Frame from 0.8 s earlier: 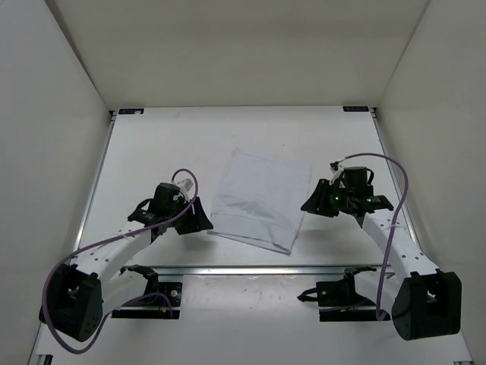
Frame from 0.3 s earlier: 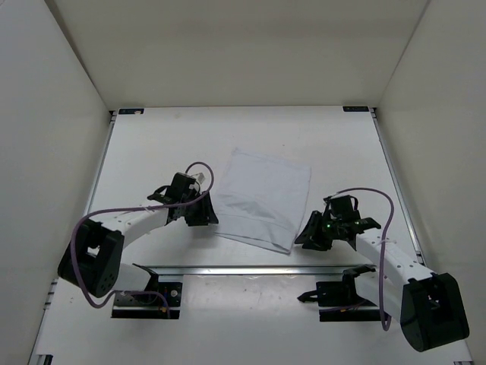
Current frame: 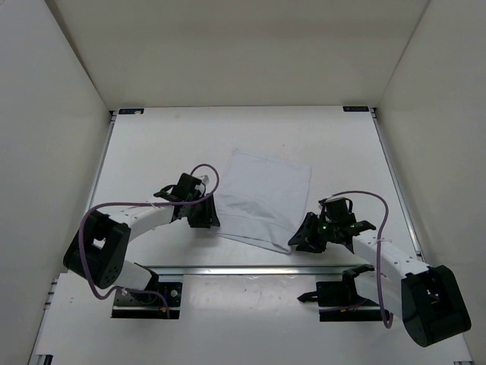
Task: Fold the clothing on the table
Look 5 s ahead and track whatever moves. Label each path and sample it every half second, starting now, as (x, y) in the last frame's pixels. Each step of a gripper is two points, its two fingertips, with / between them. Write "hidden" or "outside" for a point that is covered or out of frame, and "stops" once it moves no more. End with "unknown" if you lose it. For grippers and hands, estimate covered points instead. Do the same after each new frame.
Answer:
white cloth: (260, 201) (264, 193) (257, 196) (250, 169) (248, 147) (250, 189) (251, 214) (252, 198) (255, 184) (249, 180) (248, 179)
robot's left gripper: (210, 225)/(219, 224) (217, 217)/(217, 217) (205, 220)/(205, 220) (217, 145)/(217, 145) (212, 177)/(212, 177) (210, 231)/(210, 231) (208, 251)/(208, 251) (209, 189)/(209, 189) (214, 178)/(214, 178) (209, 168)/(211, 161) (207, 160)/(208, 151)
robot's right gripper: (289, 243)/(296, 248) (292, 235)/(294, 236) (295, 227)/(296, 228) (287, 146)/(288, 147) (292, 172)/(293, 173) (291, 231)/(292, 232) (292, 259)/(293, 260) (300, 194)/(301, 195) (297, 173)/(298, 175) (298, 163)/(299, 167) (295, 167)/(300, 174)

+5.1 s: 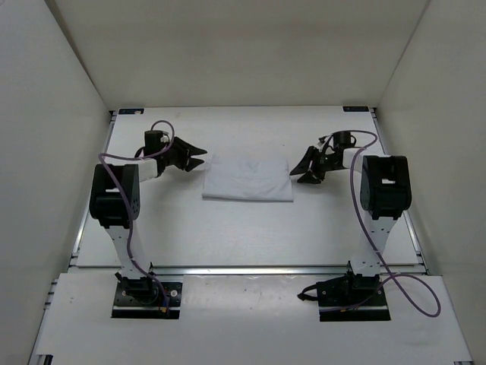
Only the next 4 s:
white cloth: (248, 179) (249, 181) (247, 190) (245, 200) (241, 206) (236, 209) stops
robot's left gripper: (204, 161)/(206, 152) (216, 182)/(216, 182) (228, 202)/(228, 202) (231, 204)/(231, 204) (232, 204)/(232, 204) (216, 206)/(220, 201) (208, 189)/(211, 184) (203, 189)/(206, 184) (201, 189)/(204, 184)
robot's right gripper: (291, 174)/(298, 181) (282, 184)/(285, 185) (299, 203)/(301, 203) (254, 194)/(256, 195) (232, 197)/(234, 198) (225, 192)/(231, 196) (228, 202)/(231, 204) (226, 210)/(230, 214) (251, 178)/(259, 183)

